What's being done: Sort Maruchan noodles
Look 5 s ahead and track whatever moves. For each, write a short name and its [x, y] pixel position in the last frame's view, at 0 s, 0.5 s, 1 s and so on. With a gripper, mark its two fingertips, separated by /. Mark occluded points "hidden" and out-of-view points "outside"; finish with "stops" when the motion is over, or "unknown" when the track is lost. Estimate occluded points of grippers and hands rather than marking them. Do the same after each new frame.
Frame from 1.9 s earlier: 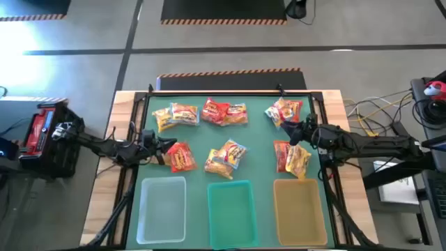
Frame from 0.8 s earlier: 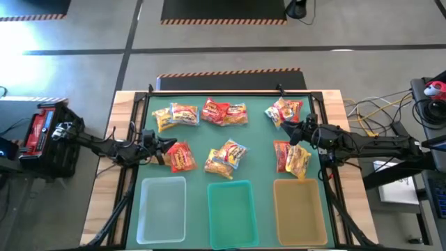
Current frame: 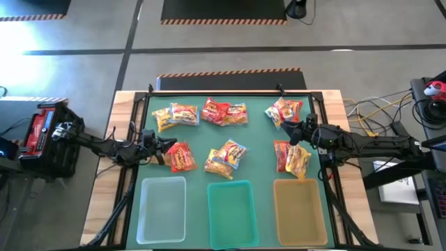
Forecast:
robot's left gripper: [177, 140]/[177, 140] [177, 140]/[177, 140] [177, 140]/[177, 140] [177, 140]/[177, 140] [177, 139]/[177, 139] [173, 131]/[173, 131] [167, 123]/[167, 123] [163, 117]/[163, 117] [166, 112]/[166, 112] [180, 116]/[180, 116] [201, 130]/[201, 130]
robot's right gripper: [278, 126]/[281, 124] [278, 126]/[281, 124] [277, 123]/[281, 121] [274, 126]/[273, 123] [272, 131]/[271, 128] [272, 132]/[270, 128] [272, 125]/[272, 122] [270, 119]/[271, 116] [277, 113]/[281, 111] [272, 122]/[278, 119] [251, 139]/[255, 137]

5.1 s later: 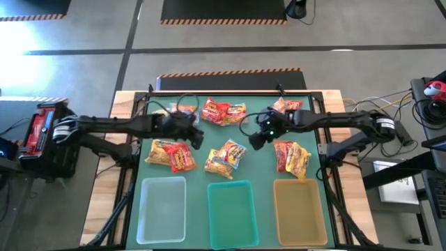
blue and white noodle packet: [231, 153] [231, 153] [231, 153] [230, 153] [229, 153] [228, 153] [228, 152] [228, 152] [231, 151] [238, 152] [243, 158]
robot's left gripper: [204, 133]/[204, 133] [215, 141]/[215, 141] [223, 149]/[223, 149] [225, 154]/[225, 154] [226, 158]/[226, 158] [226, 159]/[226, 159] [226, 157]/[226, 157] [220, 155]/[220, 155] [219, 150]/[219, 150] [219, 147]/[219, 147] [221, 146]/[221, 146]
robot's right gripper: [250, 143]/[254, 141] [245, 150]/[249, 149] [243, 149]/[246, 149] [242, 151]/[245, 152] [240, 154]/[244, 155] [236, 149]/[239, 150] [238, 148]/[238, 148] [237, 149]/[237, 149] [239, 146]/[239, 146] [246, 144]/[246, 144] [248, 154]/[248, 154]

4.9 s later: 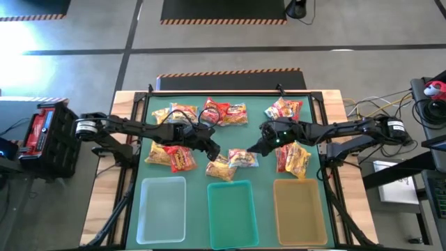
blue and white noodle packet: [243, 158] [242, 158] [241, 159] [238, 155] [237, 152] [236, 152] stops
robot's left gripper: [220, 147]/[220, 147] [231, 149]/[231, 149] [236, 151]/[236, 151] [236, 160]/[236, 160] [236, 158]/[236, 158] [232, 153]/[232, 153] [229, 155]/[229, 155] stops
robot's right gripper: [247, 151]/[247, 151] [249, 164]/[252, 165] [248, 171]/[252, 172] [247, 152]/[251, 152] [242, 141]/[245, 141] [248, 147]/[252, 147] [247, 148]/[251, 147] [244, 149]/[250, 149] [238, 152]/[245, 152] [237, 147]/[243, 147] [236, 148]/[242, 148]

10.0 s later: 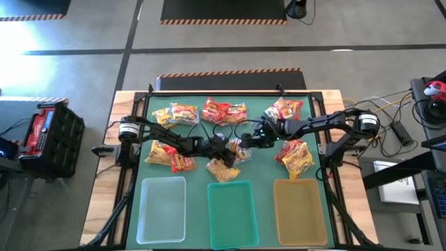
blue and white noodle packet: [238, 151] [238, 152] [238, 152] [240, 151] [241, 150] [243, 149] [260, 158] [285, 173] [291, 179] stops
robot's left gripper: [234, 155]/[234, 155] [234, 155]/[234, 155] [234, 155]/[234, 155] [234, 155]/[234, 155] [229, 150]/[229, 150] [214, 141]/[214, 141] [211, 137]/[211, 137] stops
robot's right gripper: [239, 145]/[250, 145] [237, 149]/[248, 148] [238, 148]/[245, 148] [239, 148]/[244, 148] [241, 147]/[244, 147] [243, 146]/[246, 145] [262, 157]/[263, 156] [288, 175]/[289, 173] [293, 181]/[293, 177] stops

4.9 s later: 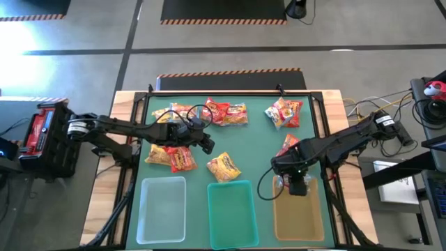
yellow noodle packet: [224, 167] [224, 167] [224, 167] [224, 167] [225, 167] [225, 167] [225, 167] [223, 166] [218, 163] [218, 160] [220, 158]
robot's left gripper: [210, 136]/[210, 136] [210, 136]/[210, 136] [211, 146]/[211, 146] [209, 164]/[209, 165] [209, 169]/[213, 171] [218, 171]/[221, 171] [217, 172]/[221, 172] [212, 174]/[215, 175] [211, 169]/[214, 170] [213, 165]/[216, 166] [213, 164]/[216, 164]
robot's right gripper: [293, 183]/[293, 179] [294, 183]/[293, 174] [285, 171]/[286, 162] [259, 159]/[262, 152] [243, 156]/[248, 153] [236, 158]/[240, 155] [235, 162]/[239, 158] [235, 160]/[238, 156] [231, 159]/[234, 156] [228, 154]/[232, 151] [224, 155]/[227, 152]

